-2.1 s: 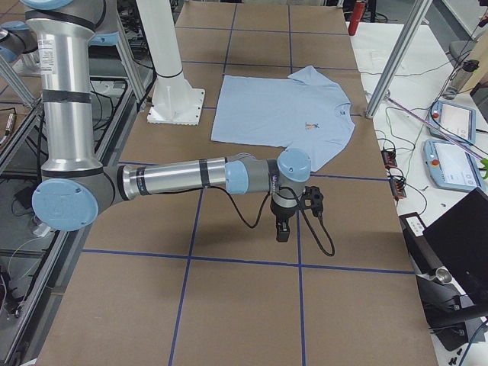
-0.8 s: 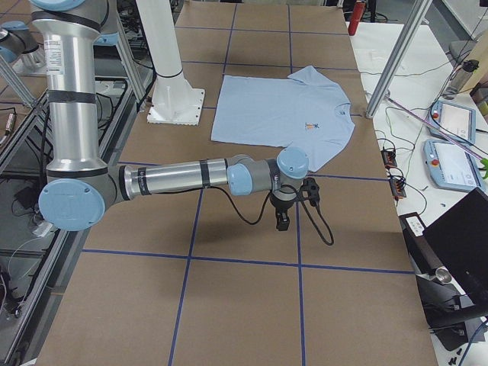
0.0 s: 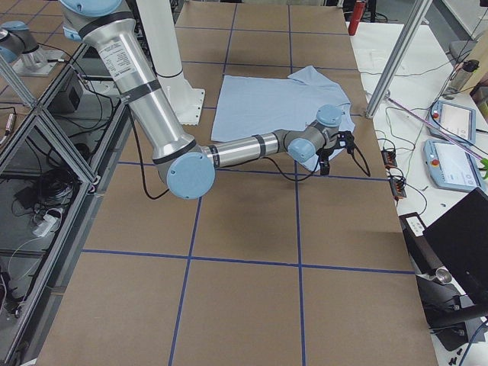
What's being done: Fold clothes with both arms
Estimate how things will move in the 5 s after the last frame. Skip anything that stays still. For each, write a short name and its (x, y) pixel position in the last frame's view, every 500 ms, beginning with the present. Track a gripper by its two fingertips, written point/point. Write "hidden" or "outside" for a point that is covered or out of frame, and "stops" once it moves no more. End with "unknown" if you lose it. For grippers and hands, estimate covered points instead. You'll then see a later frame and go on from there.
robot's left gripper: outside outside outside outside outside outside outside (288, 3)/(285, 6) (296, 34)/(296, 38) (303, 55)/(303, 60) (305, 62)/(305, 66)
robot's right gripper: (319, 156)/(323, 175) (319, 157)/(320, 173) (318, 164)/(318, 177) (316, 167)/(315, 175) (313, 156)/(313, 156) (314, 128)/(314, 128) (316, 119)/(315, 122) (312, 107)/(310, 121) (302, 105)/(300, 122) (298, 107)/(296, 125) (298, 107)/(295, 124)

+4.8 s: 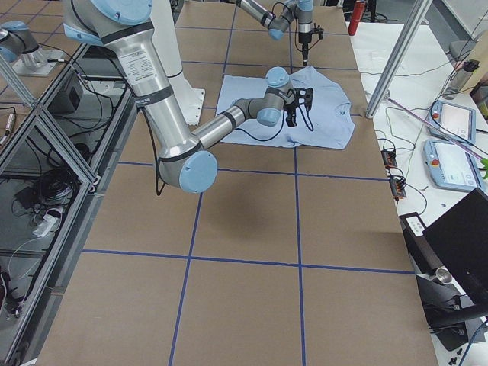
robot's left gripper: (304, 59)/(304, 65) (307, 62)/(307, 67) (309, 64)/(309, 68) (309, 67)/(309, 68) (311, 69)/(311, 69) (311, 80)/(311, 80) (314, 87)/(314, 87) (309, 88)/(310, 89) (294, 76)/(297, 78) (281, 70)/(284, 71) (280, 69)/(282, 71)
robot's right gripper: (298, 107)/(295, 125) (298, 106)/(295, 124) (298, 107)/(295, 124) (298, 107)/(296, 124) (298, 106)/(296, 124) (298, 107)/(296, 124) (298, 107)/(296, 125) (298, 106)/(296, 123) (279, 100)/(274, 116) (236, 114)/(227, 128) (219, 132)/(209, 143)

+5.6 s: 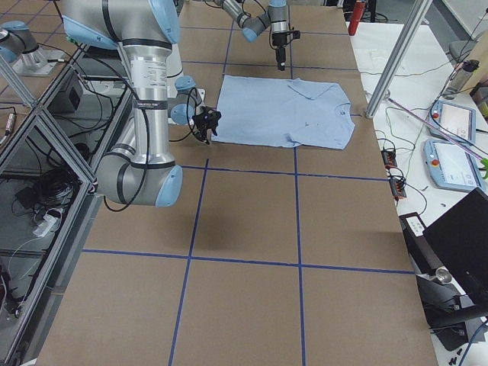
robot's left gripper: (280, 70)/(282, 71) (280, 70)/(282, 71) (279, 69)/(282, 70) (256, 69)/(259, 70) (229, 72)/(231, 77) (220, 75)/(222, 80) (221, 75)/(222, 79) (223, 74)/(225, 79) (224, 75)/(225, 78) (228, 74)/(228, 74) (219, 66)/(219, 66)
robot's right gripper: (216, 136)/(209, 144) (215, 135)/(210, 141) (213, 138)/(213, 139) (215, 133)/(215, 133) (215, 130)/(215, 130) (216, 130)/(215, 130) (216, 130)/(216, 130) (216, 130)/(216, 130) (216, 131)/(215, 131) (216, 131)/(215, 131) (209, 126)/(209, 126)

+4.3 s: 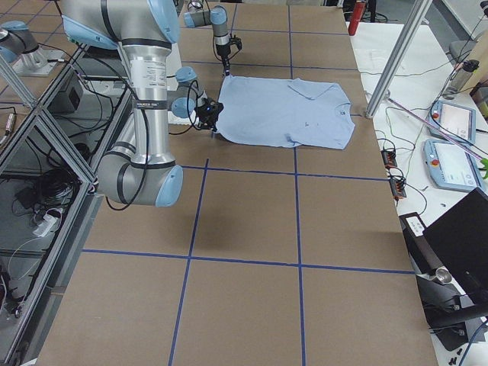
light blue t-shirt: (284, 113) (285, 113) (286, 113) (287, 113) (295, 113) (301, 114) stops
robot's left gripper: (227, 75)/(227, 75) (223, 70)/(223, 70) (216, 58)/(216, 58) (244, 64)/(244, 64) (277, 64)/(277, 64) (300, 68)/(300, 68) (308, 70)/(308, 70) (310, 71)/(310, 71) (310, 71)/(312, 73) (307, 72)/(309, 74) (302, 67)/(304, 68)
robot's right gripper: (216, 131)/(215, 131) (213, 128)/(213, 128) (209, 120)/(209, 120) (244, 115)/(244, 115) (293, 126)/(293, 126) (319, 137)/(319, 137) (324, 138)/(324, 138) (328, 140)/(328, 140) (329, 135)/(328, 138) (318, 125)/(313, 133) (287, 129)/(279, 140)

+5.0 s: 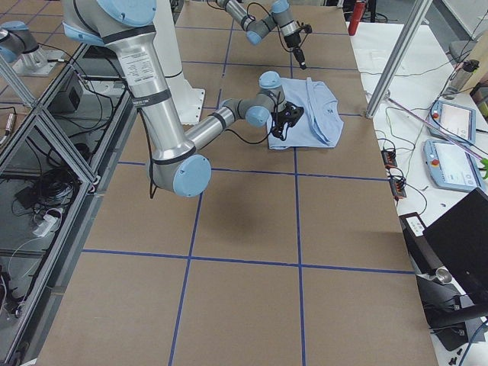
light blue t-shirt: (303, 114) (303, 114) (303, 114) (302, 113) (298, 114) (249, 132) (240, 134) stops
robot's left gripper: (302, 67)/(303, 68) (301, 65)/(303, 66) (301, 65)/(303, 66) (301, 65)/(303, 66) (301, 65)/(303, 66) (300, 63)/(303, 64) (297, 62)/(300, 62) (279, 69)/(282, 69) (250, 79)/(254, 81) (238, 87)/(242, 90) (238, 89)/(241, 91)
robot's right gripper: (286, 129)/(277, 140) (277, 138)/(269, 147) (276, 142)/(269, 150) (272, 144)/(271, 144) (243, 136)/(243, 137) (190, 136)/(190, 137) (177, 128)/(171, 138) (203, 118)/(194, 133) (243, 126)/(232, 141) (252, 129)/(241, 144) (252, 130)/(241, 145)

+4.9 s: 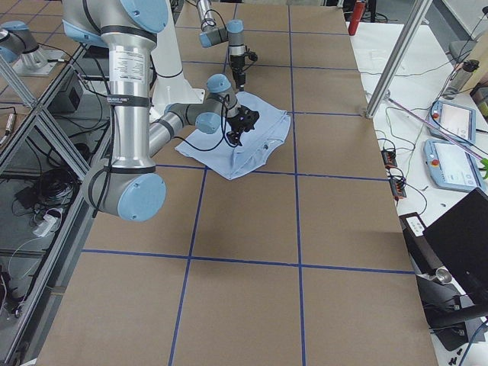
light blue t-shirt: (237, 135) (237, 135) (237, 135) (237, 135) (244, 131) (254, 126) (266, 121) (280, 116) (284, 114) stops
robot's left gripper: (238, 89)/(241, 91) (238, 90)/(240, 92) (238, 91)/(240, 94) (238, 92)/(240, 94) (240, 92)/(240, 92) (255, 85)/(255, 85) (298, 82)/(298, 82) (324, 83)/(325, 83) (317, 77)/(320, 78) (312, 77)/(316, 78) (311, 78)/(314, 79)
robot's right gripper: (253, 130)/(241, 145) (252, 131)/(240, 146) (251, 130)/(240, 145) (250, 128)/(239, 143) (250, 128)/(238, 143) (249, 127)/(238, 143) (250, 122)/(239, 137) (250, 115)/(239, 130) (248, 112)/(237, 126) (243, 116)/(233, 130) (243, 119)/(233, 132)

